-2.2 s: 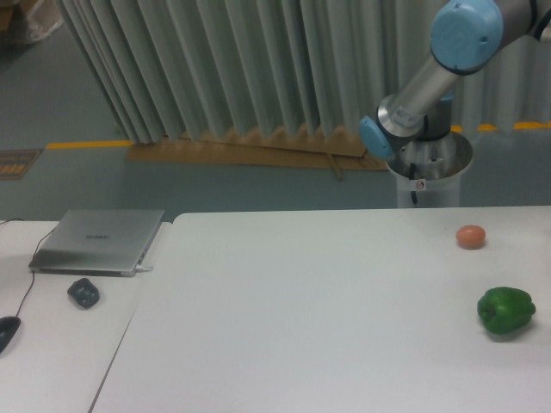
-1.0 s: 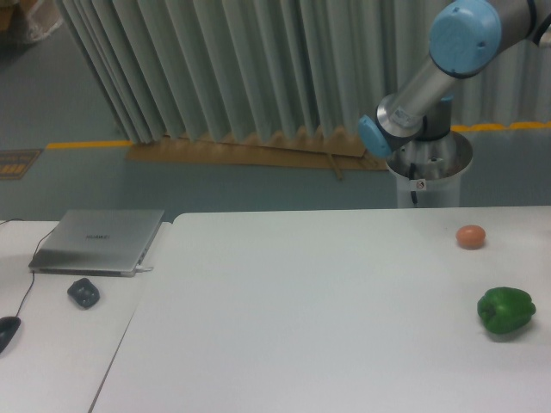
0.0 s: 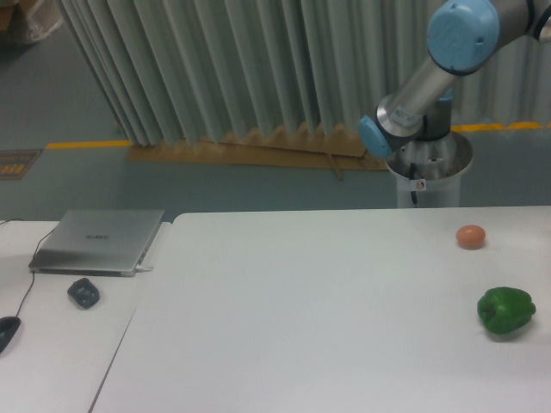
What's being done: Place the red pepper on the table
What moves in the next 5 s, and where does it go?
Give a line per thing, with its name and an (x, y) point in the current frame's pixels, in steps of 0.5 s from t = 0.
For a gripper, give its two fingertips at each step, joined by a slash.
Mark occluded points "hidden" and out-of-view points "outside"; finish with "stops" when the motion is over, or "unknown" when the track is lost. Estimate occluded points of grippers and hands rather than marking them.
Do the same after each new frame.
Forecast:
red bell pepper: hidden hidden hidden hidden hidden hidden hidden (531, 328) (498, 347) (482, 349) (483, 354)
gripper: outside outside outside outside outside outside outside (549, 339)/(529, 329) (505, 358)/(486, 348) (490, 358)/(471, 348) (504, 361)/(460, 338)

